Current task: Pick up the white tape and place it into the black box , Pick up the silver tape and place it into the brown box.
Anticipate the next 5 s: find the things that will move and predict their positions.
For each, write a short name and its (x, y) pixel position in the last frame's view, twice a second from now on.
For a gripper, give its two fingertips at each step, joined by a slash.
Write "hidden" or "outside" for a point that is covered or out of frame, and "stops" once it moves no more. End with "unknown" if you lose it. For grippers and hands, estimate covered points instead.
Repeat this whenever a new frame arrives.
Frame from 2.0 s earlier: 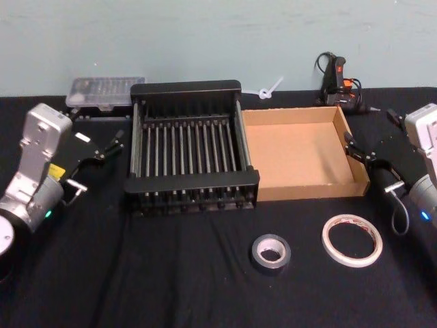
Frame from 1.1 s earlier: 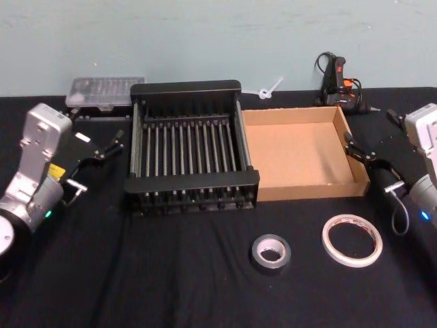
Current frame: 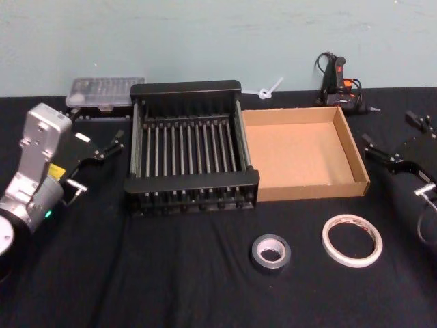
robot's right gripper: (364, 136)/(405, 116) (370, 161)/(410, 142) (363, 202)/(399, 184) (354, 220)/(388, 202) (348, 230)/(380, 212) (346, 233)/(379, 215) (346, 234)/(378, 217) (345, 236)/(377, 218) (345, 236)/(377, 218) (348, 234)/(374, 219) (356, 230)/(368, 223)

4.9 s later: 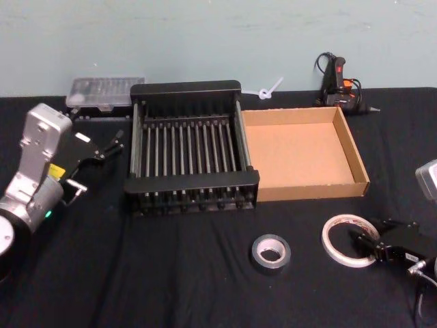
white tape roll: (352, 241) (349, 245) (348, 243) (334, 212) (310, 180) (275, 154) (244, 146) (224, 147) (221, 157) (217, 167) (215, 171)
robot's right gripper: (354, 231)/(369, 222) (361, 228)/(365, 226) (361, 228)/(365, 226) (354, 202)/(358, 200) (325, 160)/(329, 158) (288, 136)/(292, 134) (257, 127)/(261, 124) (229, 124)/(233, 122) (225, 123)/(228, 120) (218, 127)/(232, 116) (211, 133)/(239, 111)

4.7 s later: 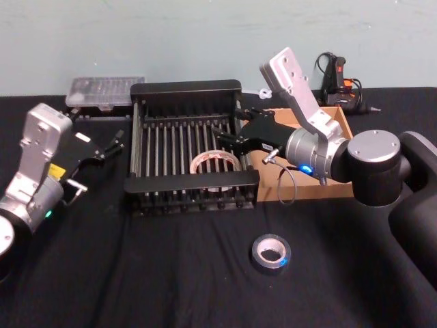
robot's right gripper: (215, 129)/(234, 114) (214, 131)/(244, 109) (251, 144)/(281, 119) (277, 197)/(303, 168) (274, 244)/(297, 212) (270, 250)/(292, 219) (267, 246)/(291, 216) (265, 246)/(288, 216) (264, 247)/(287, 218) (265, 246)/(286, 219) (272, 238)/(281, 226)

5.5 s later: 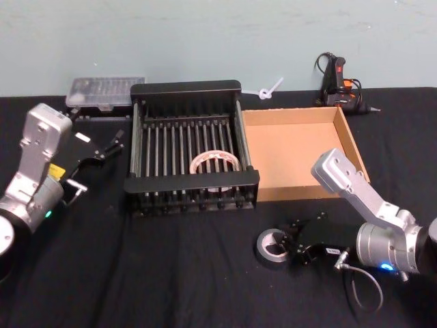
silver tape roll: (275, 249) (279, 223) (293, 169) (300, 152) (301, 149) (302, 162) stops
robot's right gripper: (275, 235)/(279, 230) (281, 209)/(285, 204) (298, 157)/(303, 153) (306, 138)/(312, 135) (307, 137)/(313, 134) (300, 141)/(316, 131) (292, 146)/(324, 128) (310, 123)/(346, 100) (335, 129)/(374, 108) (338, 132)/(378, 111) (338, 132)/(377, 111)

